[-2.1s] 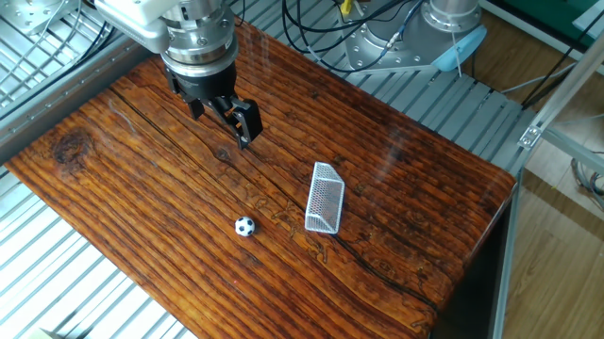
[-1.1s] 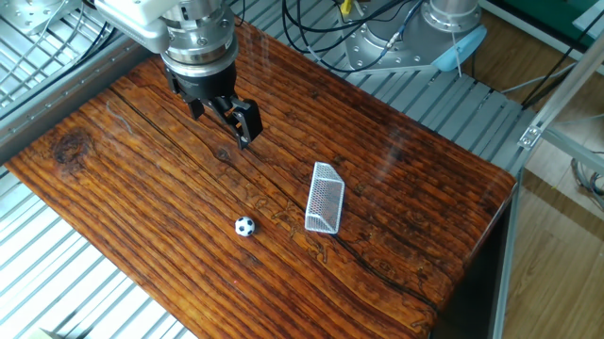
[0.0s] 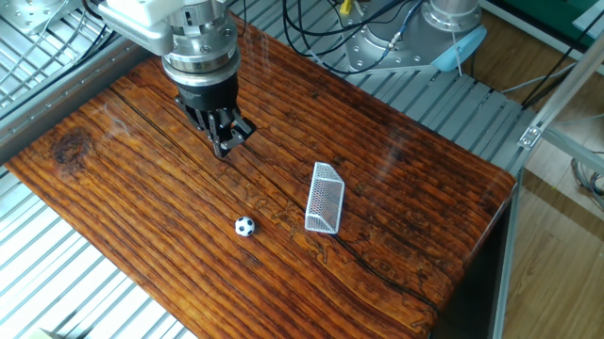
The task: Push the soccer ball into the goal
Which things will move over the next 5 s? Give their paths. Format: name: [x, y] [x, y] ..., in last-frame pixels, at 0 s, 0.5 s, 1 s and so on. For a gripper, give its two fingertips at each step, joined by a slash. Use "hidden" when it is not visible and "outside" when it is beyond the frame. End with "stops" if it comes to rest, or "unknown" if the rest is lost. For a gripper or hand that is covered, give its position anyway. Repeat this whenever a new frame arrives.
gripper: [223, 150]/[223, 149] [224, 152]/[223, 151] [223, 152]/[223, 152] [219, 154]/[219, 154] [221, 157]/[220, 156] [231, 167]/[231, 167] [235, 156]/[234, 155] [245, 145]/[244, 145] [245, 168]/[244, 168] [220, 212]/[220, 212] [209, 219]/[208, 219]

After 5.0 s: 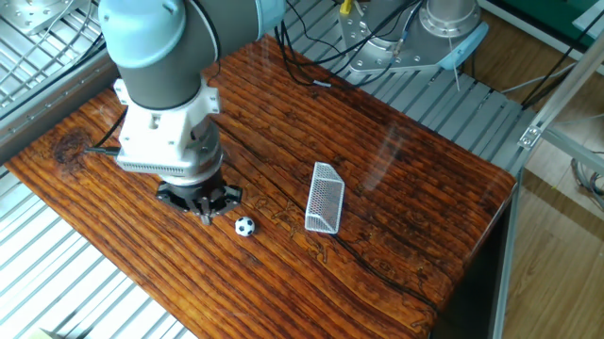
small black and white soccer ball: [244, 226] [244, 226] [244, 226] [244, 226] [244, 226] [247, 226] [251, 225] [257, 220] [263, 214] [264, 207] [263, 202]
gripper: [210, 220]/[210, 220] [203, 229]/[202, 229] [210, 240]/[209, 240] [220, 245]/[219, 245] [226, 240]/[225, 240] [234, 237]/[234, 237] [240, 232]/[239, 232] [248, 230]/[247, 230] [254, 225]/[253, 225] [257, 220]/[257, 220] [251, 213]/[250, 213]

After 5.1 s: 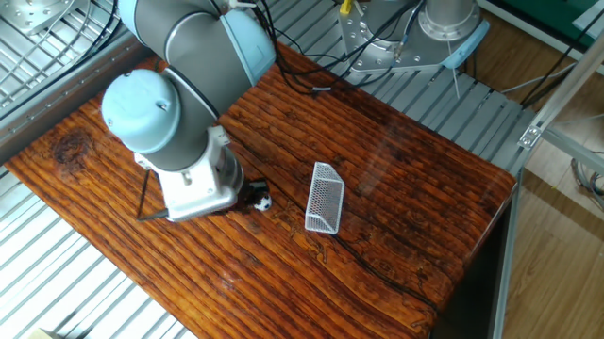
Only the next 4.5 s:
small black and white soccer ball: [262, 202] [263, 202] [263, 202] [263, 202] [263, 202] [274, 202] [302, 200] [314, 195] [305, 193] [295, 191]
gripper: [247, 210]/[247, 210] [238, 196]/[237, 196] [245, 201]/[245, 201] [252, 206]/[251, 206] [248, 205]/[247, 205] [250, 203]/[249, 203] [292, 199]/[291, 199] [290, 191]/[289, 191] [287, 190]/[287, 190] [279, 187]/[279, 187]

